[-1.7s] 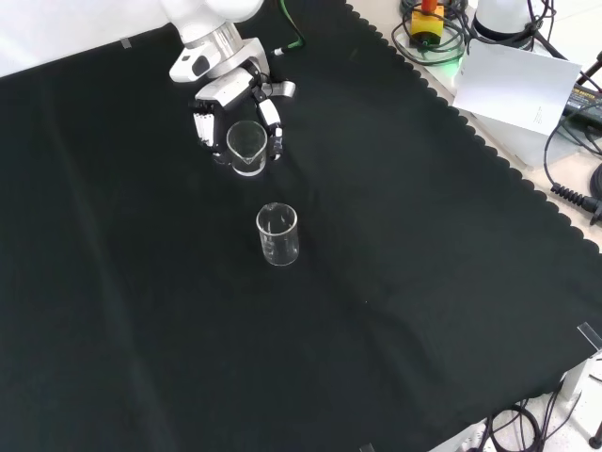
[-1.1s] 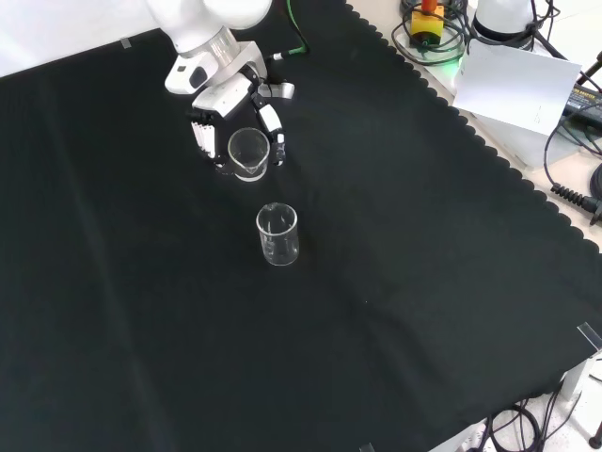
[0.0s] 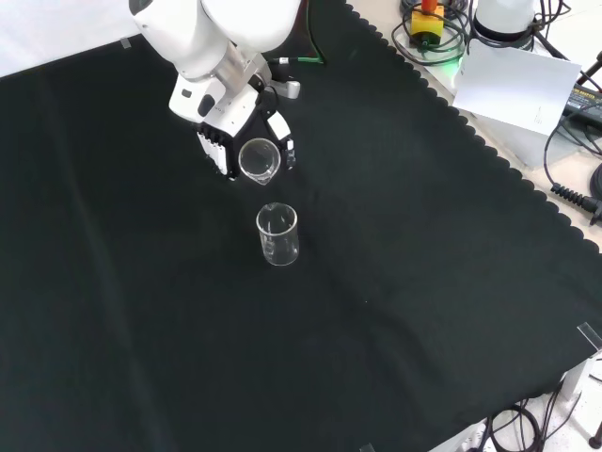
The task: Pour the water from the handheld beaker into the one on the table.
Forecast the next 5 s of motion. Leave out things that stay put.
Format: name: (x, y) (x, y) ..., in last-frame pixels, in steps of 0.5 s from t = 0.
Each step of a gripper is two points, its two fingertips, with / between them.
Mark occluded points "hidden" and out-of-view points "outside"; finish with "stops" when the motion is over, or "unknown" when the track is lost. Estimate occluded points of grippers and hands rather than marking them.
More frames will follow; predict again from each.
clear glass beaker: (260, 160) (265, 161) (270, 165) (273, 170) (272, 170) (271, 170) (272, 173) (274, 175) stops
two-finger robot gripper: (235, 175)/(289, 165) (241, 177)/(293, 165) (245, 182)/(298, 167) (248, 188)/(301, 170) (247, 189)/(301, 171) (247, 189)/(301, 171) (247, 192)/(302, 173) (249, 194)/(303, 175) stops

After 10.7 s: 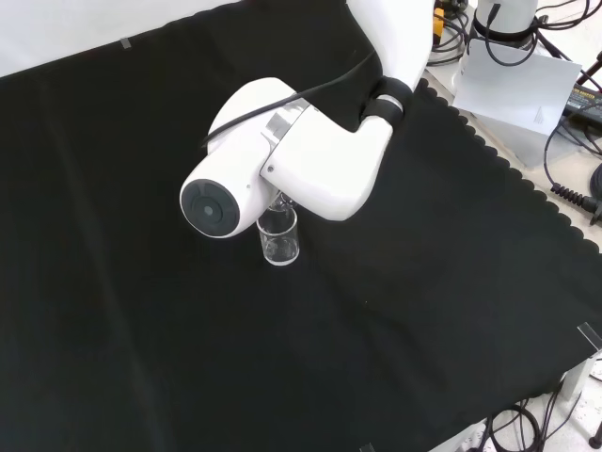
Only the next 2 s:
clear glass beaker: (278, 189) (279, 185) (280, 181) (275, 173) (269, 164)
two-finger robot gripper: (253, 208)/(307, 186) (254, 205)/(308, 182) (255, 201)/(308, 179) (250, 193)/(304, 171) (244, 183)/(299, 162)

